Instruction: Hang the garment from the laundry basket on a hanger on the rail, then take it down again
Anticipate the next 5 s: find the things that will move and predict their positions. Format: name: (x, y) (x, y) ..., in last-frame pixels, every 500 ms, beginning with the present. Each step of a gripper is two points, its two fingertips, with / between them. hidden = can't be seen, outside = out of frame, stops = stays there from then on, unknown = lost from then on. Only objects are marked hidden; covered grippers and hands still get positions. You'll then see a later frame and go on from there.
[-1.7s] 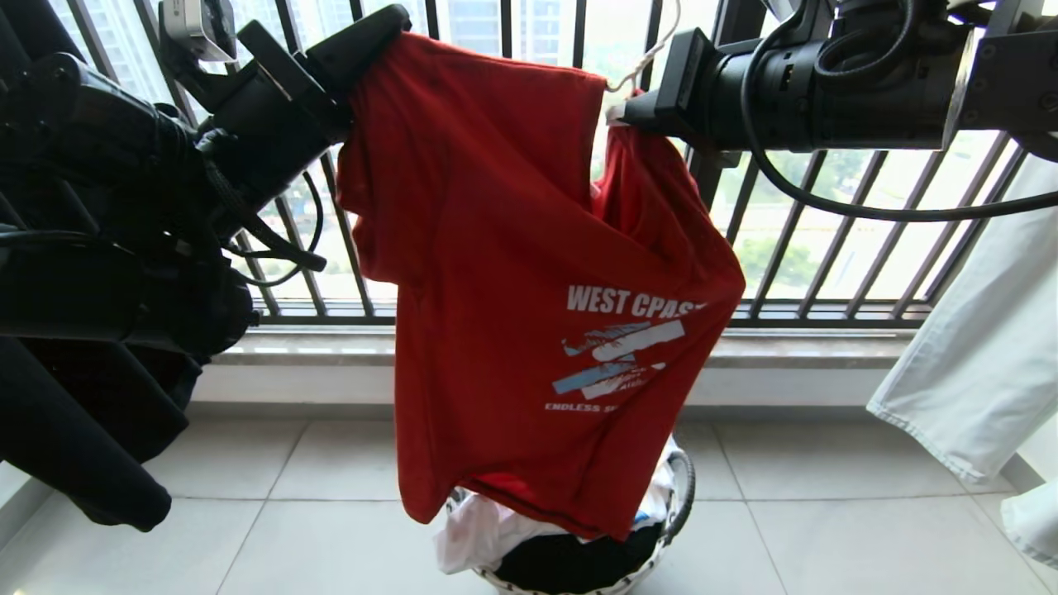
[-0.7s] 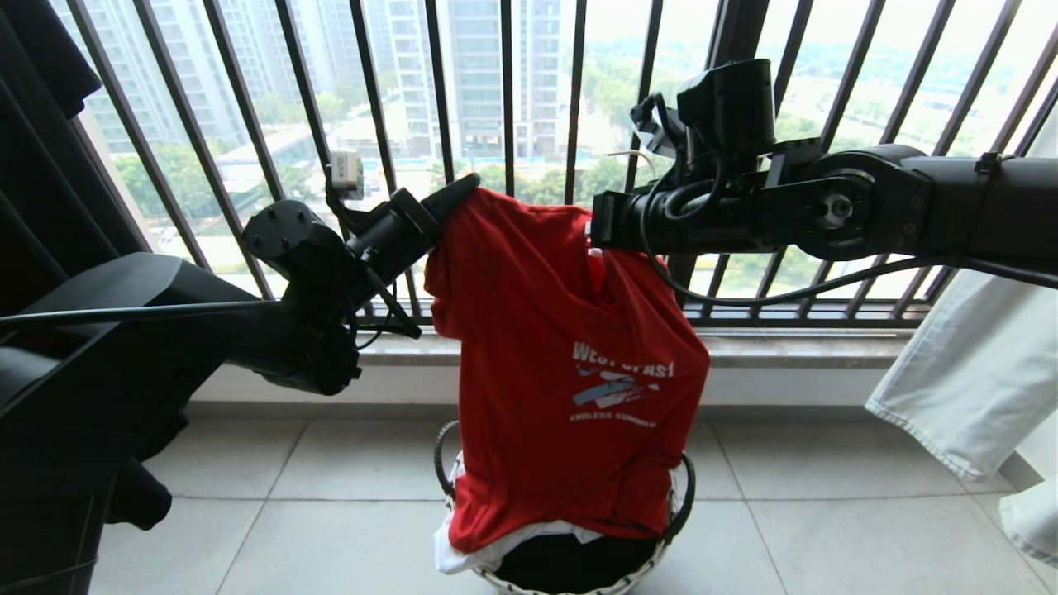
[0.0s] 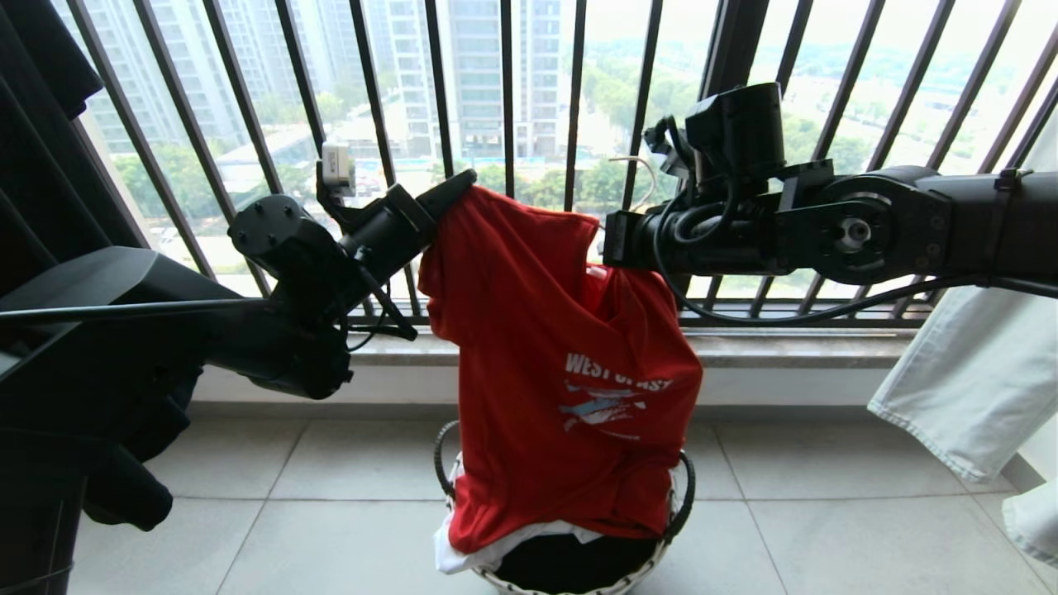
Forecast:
red printed T-shirt: (559, 372) (558, 373) (557, 373) (555, 372) (553, 370) (551, 370) (549, 369) (547, 368) (544, 365) stops
white wire hanger: (584, 258) (583, 262) (581, 263) (580, 259) (578, 254) (577, 251) (576, 247) (575, 243) (574, 237) (572, 231) (572, 227)
robot's left gripper: (473, 173)/(474, 170) (475, 175)/(475, 173) (473, 173)/(474, 170) (469, 167)/(470, 164) (464, 164)/(465, 161) (463, 161)/(463, 159) (460, 160)/(461, 157) (457, 154)/(457, 151) (453, 143)/(453, 140) (450, 136)/(451, 133) (447, 129)/(448, 126)
robot's right gripper: (601, 246)/(603, 246) (572, 233)/(574, 234) (537, 268)/(581, 270) (550, 323)/(614, 318) (577, 334)/(650, 327) (597, 311)/(675, 304) (627, 304)/(694, 302) (704, 297)/(705, 297) (697, 312)/(713, 299) (683, 334)/(696, 300) (666, 354)/(674, 313)

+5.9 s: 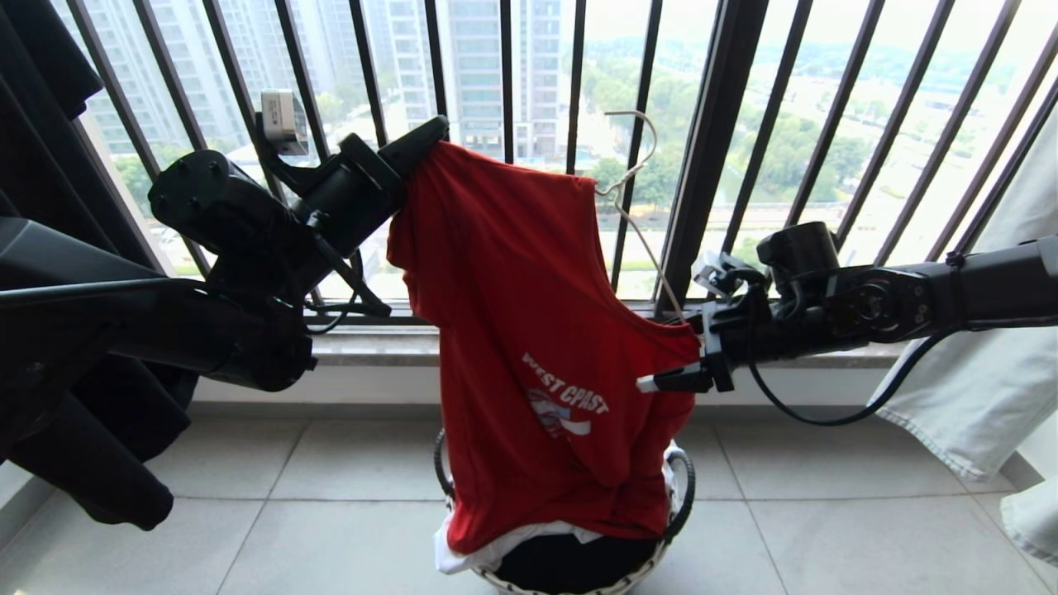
red printed T-shirt: (539, 355) (539, 355) (537, 355) (537, 360) (536, 358) (537, 355) (550, 354) (556, 346) (565, 334) (568, 335) (578, 342)
white wire hanger: (570, 223) (572, 227) (574, 228) (572, 232) (568, 228) (567, 225) (575, 221) (582, 208) (590, 192) stops
robot's left gripper: (444, 122)/(444, 118) (442, 119)/(442, 115) (446, 122)/(447, 118) (452, 148)/(454, 146) (450, 156)/(458, 143) (374, 139)/(384, 118) (324, 123)/(336, 109) (313, 76)/(313, 74) (292, 72)/(291, 69) (250, 22)/(247, 19) (183, 85)/(181, 82)
robot's right gripper: (639, 381)/(645, 332) (637, 369)/(640, 344) (636, 361)/(636, 358) (635, 360)/(635, 357) (633, 358)/(634, 355) (643, 353)/(644, 350) (650, 352)/(650, 348) (653, 341)/(653, 338) (651, 326)/(651, 323) (651, 326)/(652, 323) (662, 321)/(663, 318)

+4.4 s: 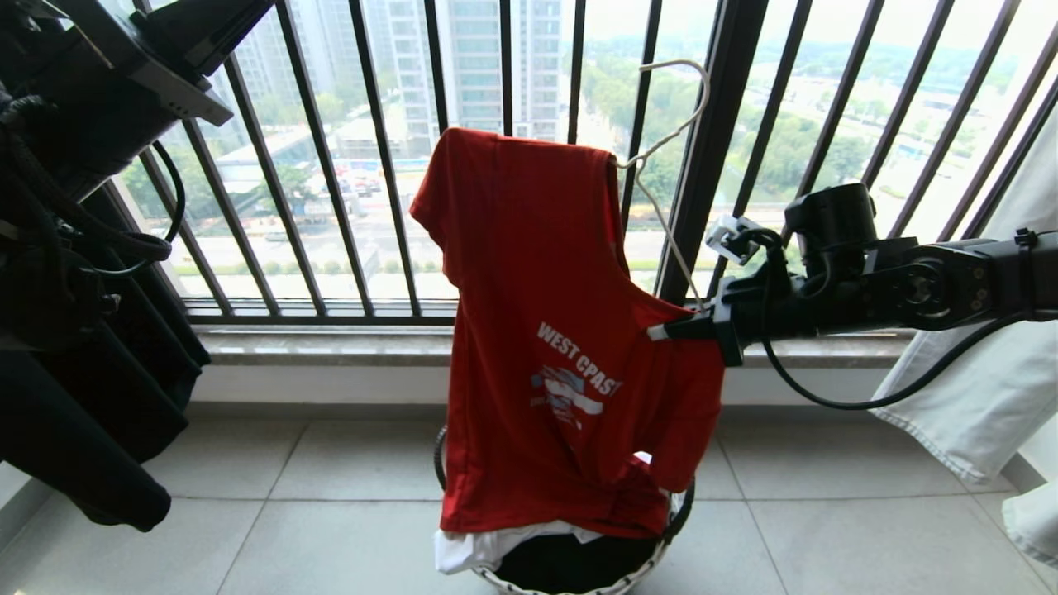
red printed T-shirt: (565, 334) (578, 342) (576, 343) (573, 343) (576, 348) (584, 355) (593, 350) (601, 339) (616, 336) (636, 339) (647, 340)
white wire hanger: (590, 197) (596, 194) (597, 192) (597, 191) (599, 199) (604, 217) (612, 216) (623, 206) (639, 200) (660, 195) (677, 189)
robot's left gripper: outside (190, 93)/(188, 90) (168, 67)/(166, 64) (162, 62)/(159, 59) (157, 58)/(155, 54) (156, 56)/(153, 53) (158, 59)/(156, 55) (172, 89)/(169, 86) (94, 105)/(86, 100) outside outside
robot's right gripper: (650, 326)/(651, 324) (660, 322)/(661, 320) (665, 319)/(667, 316) (668, 325)/(669, 322) (670, 335)/(671, 332) (669, 350)/(671, 347) (673, 361)/(674, 358) (669, 346)/(671, 343) (679, 333)/(682, 331) (691, 338)/(694, 336) (704, 339)/(707, 337)

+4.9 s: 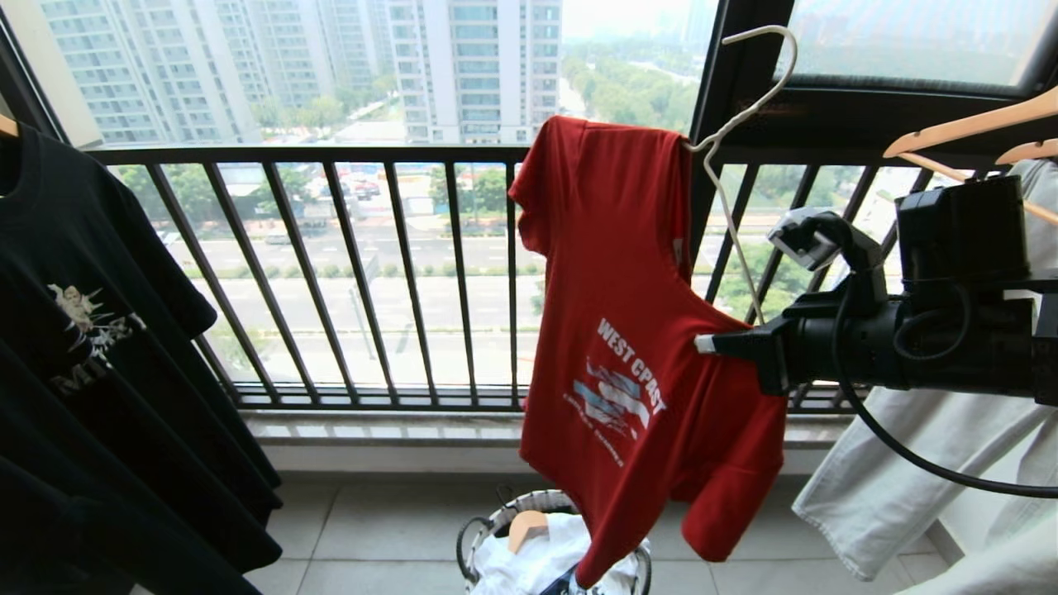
red printed T-shirt: (645, 340) (654, 337) (667, 342) (669, 310) (653, 266) (612, 259) (607, 247) (615, 231) (608, 229) (592, 246) (608, 273)
white wire hanger: (674, 190) (685, 185) (701, 185) (702, 150) (687, 98) (658, 64) (643, 43) (641, 31) (628, 30) (609, 41) (621, 60)
robot's right gripper: (702, 338)/(706, 337) (711, 342)/(714, 340) (722, 346)/(725, 344) (747, 332)/(751, 330) (710, 286)/(715, 284) (682, 265)/(687, 263) (682, 242)/(687, 239) (675, 226)/(680, 224) (668, 232)/(674, 230) (652, 241)/(686, 226) (664, 237)/(735, 215)

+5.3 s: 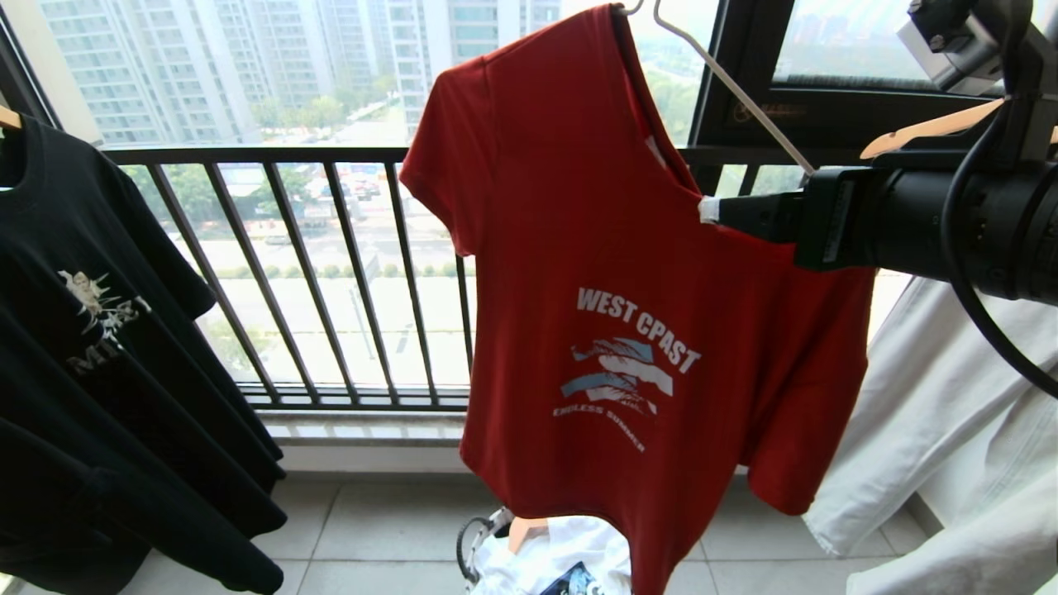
red printed T-shirt: (633, 288) (672, 303) (690, 308) (707, 311) (708, 310) (666, 296) (660, 297) (686, 307) (670, 293) (685, 302) (668, 298)
white wire hanger: (643, 69) (674, 76) (692, 77) (709, 78) (710, 79) (669, 77) (663, 77) (691, 78) (682, 77) (693, 77) (673, 74)
robot's left gripper: outside outside outside outside outside outside outside outside outside outside (303, 304)/(298, 305)
robot's right gripper: (708, 206)/(790, 200) (886, 104)/(972, 135) (1011, 21)/(1047, 73) (983, 132)/(984, 133) (1023, 140)/(1025, 140) outside outside outside outside stops

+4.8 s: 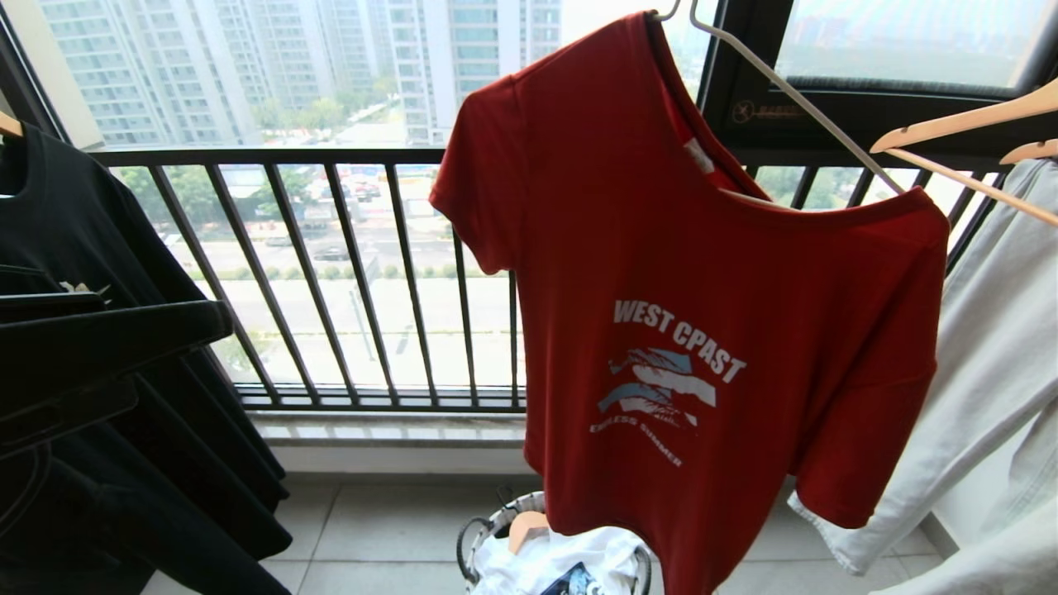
red printed T-shirt: (691, 307) (635, 283) (643, 284) (672, 299) (681, 302) (681, 298) (669, 295) (654, 291) (662, 295) (701, 307) (694, 307)
white wire hanger: (694, 76) (642, 72) (650, 73) (677, 76) (685, 77) (685, 76) (672, 75) (657, 75) (663, 75) (698, 78) (698, 78)
robot's left gripper: (208, 316)/(199, 317) (375, 266)/(376, 266) (398, 297)/(400, 298) (384, 277)/(401, 272) (447, 214)/(501, 187) (563, 186)/(676, 157) (583, 142)/(707, 125) (555, 119)/(675, 111) (511, 87)/(627, 83) (526, 83)/(643, 81) (549, 87)/(672, 80)

